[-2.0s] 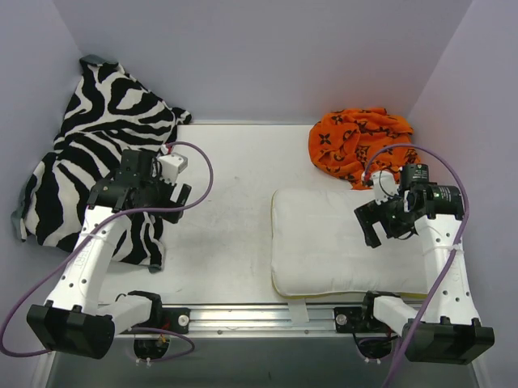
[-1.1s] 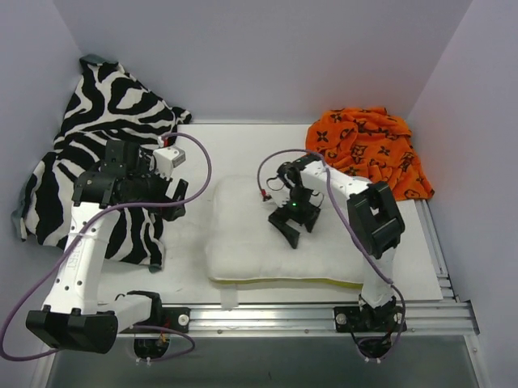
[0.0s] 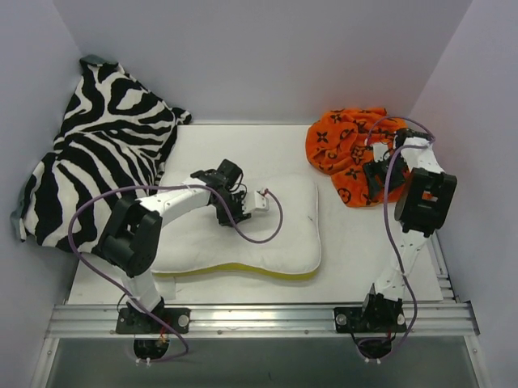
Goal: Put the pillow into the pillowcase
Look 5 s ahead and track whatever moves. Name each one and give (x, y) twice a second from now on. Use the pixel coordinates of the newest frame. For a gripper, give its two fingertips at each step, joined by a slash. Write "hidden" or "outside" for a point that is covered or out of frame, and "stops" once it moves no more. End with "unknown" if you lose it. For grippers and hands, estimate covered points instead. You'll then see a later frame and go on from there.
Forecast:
white pillow with yellow edge: (236, 226) (210, 208) (212, 208) (224, 211) (229, 205) (227, 199) (227, 204) (226, 203) (218, 208) (232, 224) (233, 227)
orange patterned pillowcase: (361, 155) (340, 180) (337, 188) (344, 191) (356, 203) (356, 207) (366, 210) (364, 208) (357, 203) (362, 204) (362, 204)
robot's left gripper: (233, 218)/(234, 227) (203, 198)/(203, 198) (202, 203)/(202, 203) (219, 178)/(232, 195) (233, 182)/(243, 190) (210, 167)/(225, 178) (209, 187)/(225, 203) (211, 195)/(218, 205) (207, 192)/(207, 192) (228, 192)/(237, 215) (273, 216)/(273, 238)
robot's right gripper: (370, 197)/(383, 193) (313, 224)/(314, 224) (343, 168)/(352, 167) (354, 172)/(365, 169) (397, 199)/(405, 197) (354, 169)/(362, 165) (325, 179)/(325, 179) (321, 158)/(321, 158) (338, 156)/(353, 161) (348, 191)/(369, 192) (361, 198)/(382, 200)

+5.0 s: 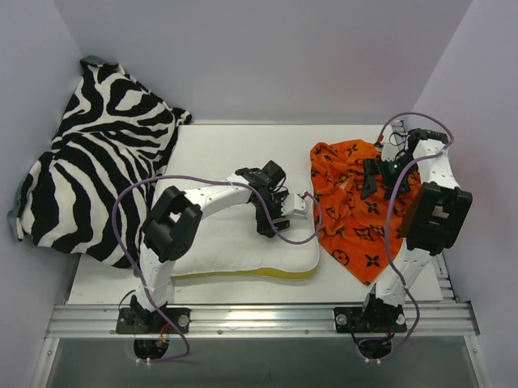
white pillow with yellow edge: (233, 227) (220, 213) (207, 208) (203, 206) (205, 214) (202, 209) (202, 209) (208, 215) (219, 226) (230, 236) (240, 234)
orange patterned pillowcase: (362, 204) (359, 204) (359, 203) (353, 201) (349, 206) (344, 220) stops
robot's left gripper: (273, 218)/(272, 237) (250, 206)/(250, 206) (230, 197)/(230, 197) (222, 194)/(222, 194) (229, 205)/(229, 205) (226, 199)/(226, 199) (226, 199)/(226, 199) (225, 200)/(225, 200) (232, 217)/(232, 217) (256, 253)/(256, 253) (288, 231)/(288, 231)
robot's right gripper: (361, 198)/(382, 200) (344, 197)/(362, 193) (316, 188)/(316, 188) (276, 175)/(288, 174) (342, 199)/(351, 197) (310, 228)/(318, 227) (312, 214)/(318, 213) (314, 218)/(314, 218) (332, 189)/(332, 189) (329, 189)/(329, 189) (327, 189)/(327, 189)

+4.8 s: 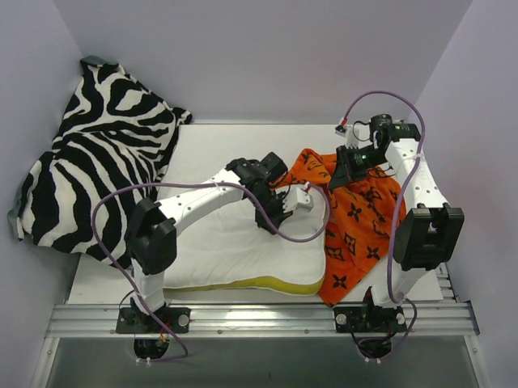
white pillow with yellow edge: (240, 237) (242, 229) (232, 218) (231, 216) (228, 213) (228, 211) (236, 213) (240, 211) (245, 207) (250, 204) (256, 203)
orange patterned pillowcase: (350, 218) (342, 218) (327, 198) (322, 197) (322, 194) (317, 186) (319, 185) (326, 188) (323, 185) (328, 185) (338, 189)
robot's left gripper: (276, 234)/(276, 234) (284, 207)/(284, 207) (285, 198)/(292, 220) (294, 226)/(294, 235) (285, 210)/(285, 210) (283, 206)/(283, 206) (301, 199)/(301, 199) (306, 191)/(319, 198) (278, 196)/(287, 221) (264, 212)/(273, 230) (292, 204)/(292, 204)
robot's right gripper: (328, 188)/(328, 188) (326, 196)/(327, 196) (330, 218)/(340, 219) (331, 216)/(340, 218) (314, 215)/(327, 216) (320, 214)/(320, 214) (318, 214)/(318, 214) (314, 215)/(322, 215) (314, 239)/(334, 242) (302, 245)/(308, 248) (274, 251)/(275, 251)

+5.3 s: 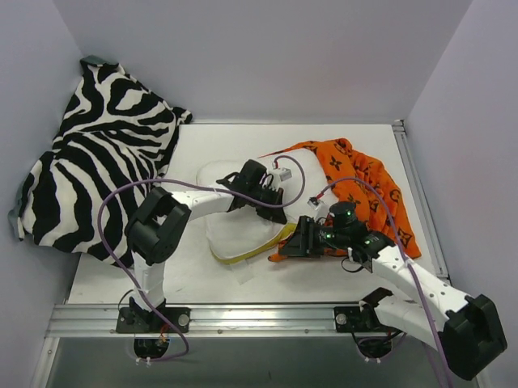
white pillow with yellow edge: (263, 205) (254, 225) (253, 226) (253, 226) (254, 226) (251, 230) (246, 238) (248, 242) (257, 250) (272, 259) (275, 258)
orange patterned pillowcase: (347, 198) (340, 220) (342, 221) (338, 221) (332, 220) (326, 221) (325, 226) (328, 226) (338, 231) (355, 241) (353, 240)
robot's left gripper: (287, 223)/(287, 223) (265, 224)/(273, 241) (245, 184)/(255, 201) (253, 206)/(258, 225) (252, 209)/(258, 227) (251, 210)/(256, 229) (243, 165)/(253, 181) (244, 204)/(245, 206) (260, 200)/(260, 200) (279, 212)/(279, 212) (281, 209)/(281, 209)
robot's right gripper: (280, 255)/(286, 256) (302, 205)/(313, 205) (298, 200)/(308, 198) (317, 194)/(330, 190) (316, 199)/(316, 199) (282, 210)/(282, 210) (292, 226)/(292, 226) (292, 228)/(297, 229) (327, 124)/(347, 120) (288, 182)/(300, 170) (285, 183)/(285, 183)

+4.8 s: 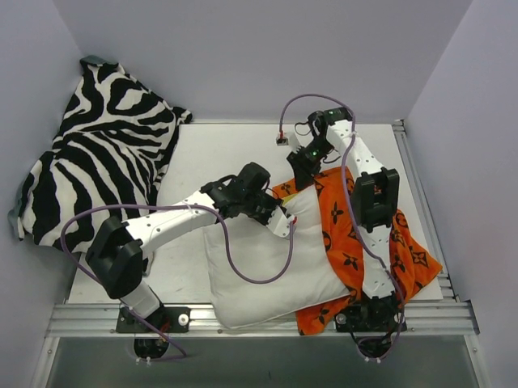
white pillow with yellow edge: (273, 259) (279, 254) (255, 228) (259, 250) (256, 241) (253, 231) (259, 212) (272, 187) (263, 201) (258, 206) (257, 207)
orange patterned pillowcase: (356, 242) (348, 235) (319, 198) (317, 192) (303, 182) (288, 171) (289, 168) (299, 173) (302, 163) (309, 164) (308, 164)
robot's left gripper: (279, 211)/(279, 211) (288, 200)/(288, 200) (250, 174)/(250, 174) (236, 185)/(249, 210) (289, 237)/(300, 263) (290, 238)/(292, 240) (290, 222)/(290, 222) (308, 170)/(308, 170) (288, 198)/(294, 203) (251, 179)/(269, 191) (237, 201)/(255, 211)
robot's right gripper: (295, 190)/(296, 189) (258, 180)/(258, 180) (231, 153)/(233, 154) (328, 153)/(342, 164) (312, 212)/(326, 222) (328, 193)/(344, 208) (315, 224)/(322, 229) (316, 230)/(316, 230) (325, 224)/(331, 229) (303, 170)/(313, 168) (298, 167)/(310, 160)

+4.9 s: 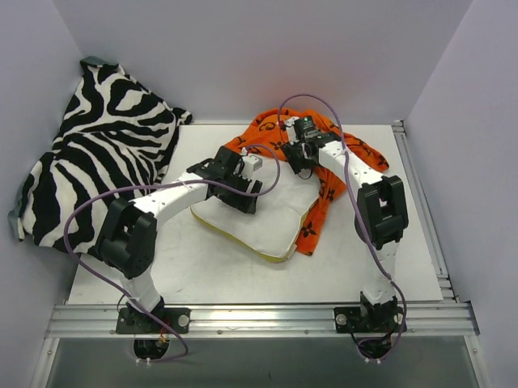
white pillow with yellow edge: (257, 207) (257, 207) (256, 207) (254, 215) (258, 218) (315, 238) (319, 237) (327, 226) (324, 221) (322, 217) (296, 215)
orange patterned pillowcase: (308, 164) (308, 164) (302, 167) (315, 180) (316, 183) (344, 175) (345, 170) (347, 171) (345, 163) (344, 158) (340, 163)
robot's left gripper: (237, 202)/(255, 211) (238, 203)/(255, 211) (242, 203)/(253, 207) (238, 200)/(252, 205) (217, 195)/(228, 199) (221, 192)/(237, 195) (236, 193)/(252, 195) (268, 193)/(268, 193) (228, 205)/(228, 205) (235, 196)/(249, 198) (244, 193)/(258, 207)
robot's right gripper: (297, 169)/(309, 163) (305, 164)/(306, 163) (282, 178)/(282, 178) (286, 216)/(286, 216) (302, 195)/(308, 192) (277, 219)/(294, 203) (288, 224)/(288, 224) (311, 195)/(311, 195) (299, 203)/(300, 202) (320, 179)/(329, 175) (273, 198)/(283, 195)

